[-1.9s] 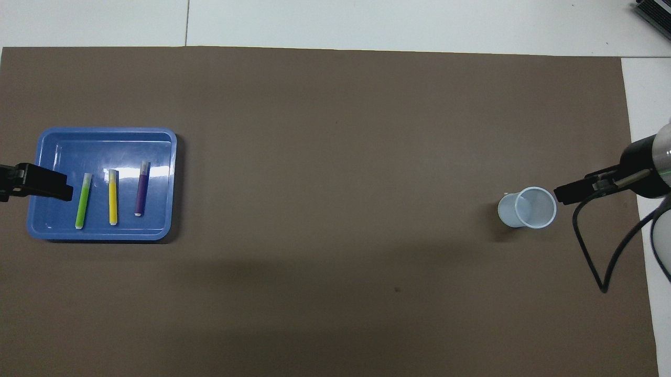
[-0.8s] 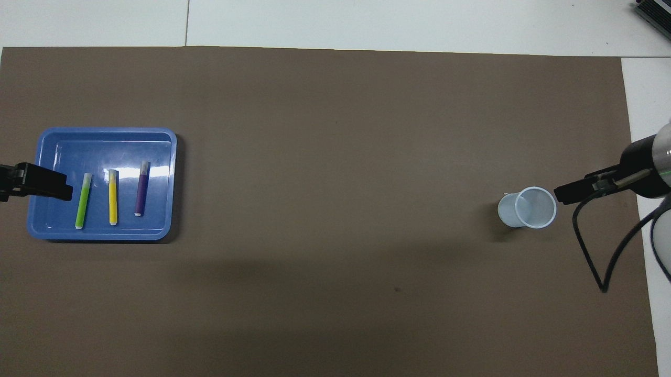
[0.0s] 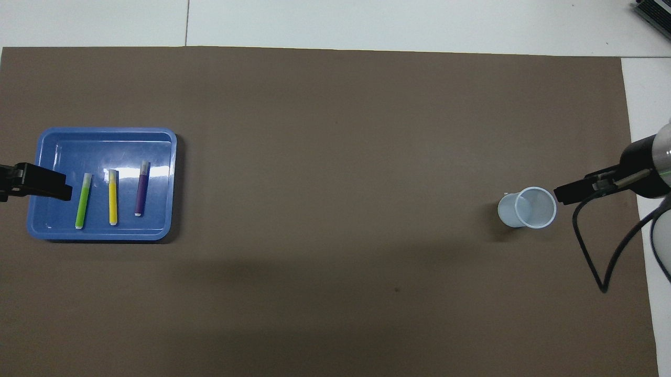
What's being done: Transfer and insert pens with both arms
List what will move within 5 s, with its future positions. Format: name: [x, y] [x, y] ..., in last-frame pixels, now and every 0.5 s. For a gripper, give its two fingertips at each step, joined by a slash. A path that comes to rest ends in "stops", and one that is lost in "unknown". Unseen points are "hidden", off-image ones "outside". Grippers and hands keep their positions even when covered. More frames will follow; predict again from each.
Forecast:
robot's left gripper: [64, 193]/[4, 194] [54, 192]/outside [47, 186]/outside [78, 193]/[27, 199] [104, 196]/[57, 202] [130, 188]/[87, 192] [143, 185]/[103, 188] [155, 182]/[118, 185] [154, 182]/[129, 184] [147, 181]/[141, 181] [146, 181]/[140, 182]

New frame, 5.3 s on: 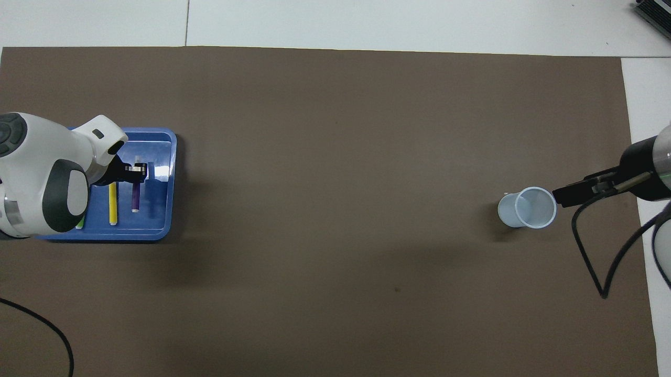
purple pen: [136, 184] [142, 176] [151, 176] [171, 177] [189, 193] [229, 201] [237, 207] stops
robot's left gripper: [139, 177]/[133, 177] [143, 166]/[137, 169] [152, 165]/[147, 170] [171, 167]/[168, 175] [187, 188]/[185, 197] [228, 194]/[228, 204] [238, 200]/[239, 210] stops
robot's right gripper: [613, 177]/[562, 195] [617, 181]/[565, 199] [577, 204]/[532, 221] [485, 216]/[439, 211] [416, 215]/[375, 195] [329, 228]/[287, 204] [286, 227]/[249, 198] [274, 217]/[244, 193] [270, 208]/[252, 192] [263, 205]/[256, 199] [263, 205]/[256, 199]

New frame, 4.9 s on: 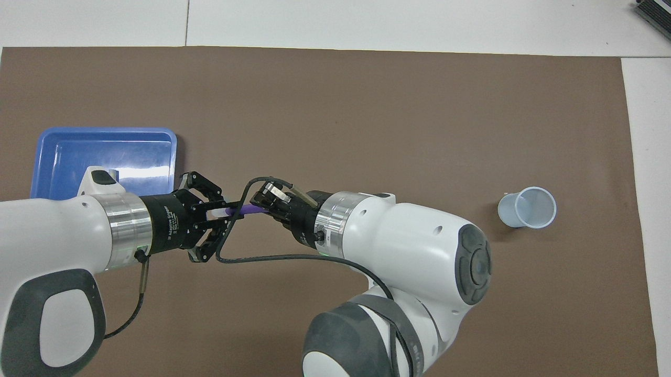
purple pen: [238, 210] [253, 213] [315, 219] [399, 224] hidden hidden [529, 202] [525, 204] hidden hidden hidden
robot's left gripper: [237, 203]/[238, 213] [238, 197]/[241, 224] [234, 192]/[234, 244] [190, 216]/[167, 260] [148, 240]/[111, 272] [108, 252]/[60, 265] [76, 249]/[25, 250] [62, 245]/[9, 244] [67, 232]/[16, 229] [77, 229]/[29, 223] [82, 216]/[37, 210]
robot's right gripper: [263, 205]/[256, 199] [262, 204]/[255, 199] [322, 208]/[314, 206] [452, 210]/[444, 213] [532, 182]/[527, 188] [528, 181]/[523, 188] [537, 184]/[530, 196] [535, 171]/[511, 207] [462, 191]/[428, 211] [405, 220]/[361, 219] [376, 233]/[330, 224]

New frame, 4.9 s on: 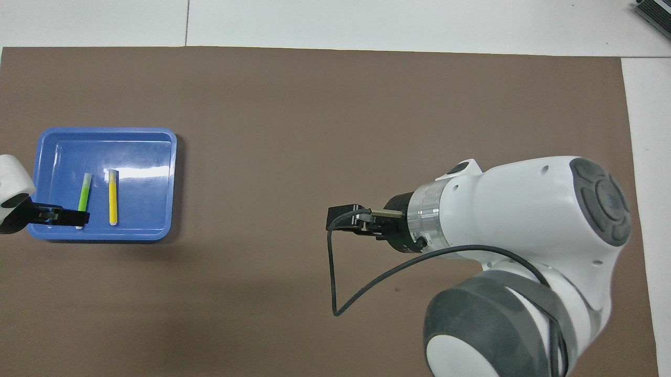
yellow pen: [113, 197] [113, 197] [113, 197] [111, 197] [107, 197] [106, 198] [107, 201] [112, 203] [137, 204] [161, 206] [183, 217]
robot's left gripper: [83, 217]/[38, 211] [94, 201]/[53, 196] [111, 197]/[73, 191] [121, 198]/[91, 194] [110, 193]/[101, 192] [109, 193]/[102, 192] [107, 196]/[101, 197] [111, 196]/[104, 200] [145, 196]/[140, 202] [161, 199]/[158, 207] [189, 212]/[188, 222]
robot's right gripper: [378, 233]/[332, 224] [377, 233]/[332, 223] [373, 239]/[327, 226] [372, 240]/[327, 227] [372, 241]/[327, 227] [372, 241]/[327, 228] [372, 241]/[327, 228] [372, 241]/[327, 228] [372, 241]/[327, 228] [372, 241]/[327, 228] [351, 235]/[305, 222]

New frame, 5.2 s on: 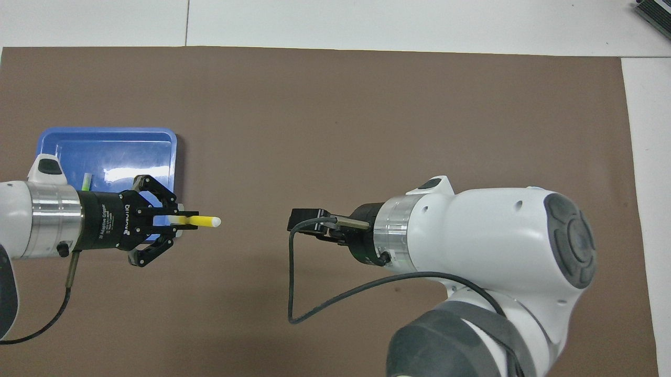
yellow pen: [190, 220] [226, 234] [230, 237] [229, 238] [229, 238] [229, 238] [230, 239] [231, 239] [240, 239] [298, 250] hidden
robot's left gripper: [193, 214]/[193, 223] [225, 226]/[226, 236] [234, 229]/[235, 239] [234, 229]/[235, 238] [235, 229]/[236, 238] [235, 229]/[236, 239] [236, 230]/[237, 239] [237, 230]/[238, 240] [236, 228]/[238, 241] [226, 209]/[233, 263] [217, 227]/[204, 279]
robot's right gripper: [340, 238]/[294, 225] [290, 234]/[243, 214] [285, 236]/[239, 215] [281, 240]/[240, 223] [278, 242]/[238, 225] [269, 238]/[244, 228] [263, 235]/[248, 229] [259, 233]/[250, 229] [260, 233]/[251, 229] [312, 244]/[303, 243] [413, 232]/[406, 235]

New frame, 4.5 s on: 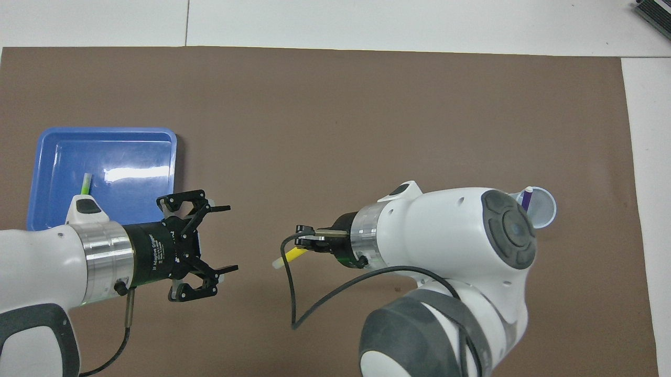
yellow pen: [300, 250] hidden hidden hidden hidden [526, 202] [526, 202] [525, 202] hidden hidden hidden
robot's left gripper: [226, 209]/[233, 263] [215, 227]/[202, 279] [166, 255]/[135, 289] [124, 272]/[81, 281] [108, 272]/[63, 270] [91, 253]/[47, 246] [96, 227]/[56, 221] [102, 214]/[65, 207] [110, 210]/[76, 203] [100, 205]/[67, 198] [103, 203]/[77, 197]
robot's right gripper: [315, 244]/[306, 243] [417, 231]/[410, 235] [506, 200]/[502, 208] [538, 177]/[535, 185] [535, 188]/[531, 197] [541, 184]/[530, 211] [538, 179]/[520, 218] [553, 180]/[527, 220] [516, 197]/[479, 231] [478, 218]/[434, 236] [430, 232]/[383, 235]

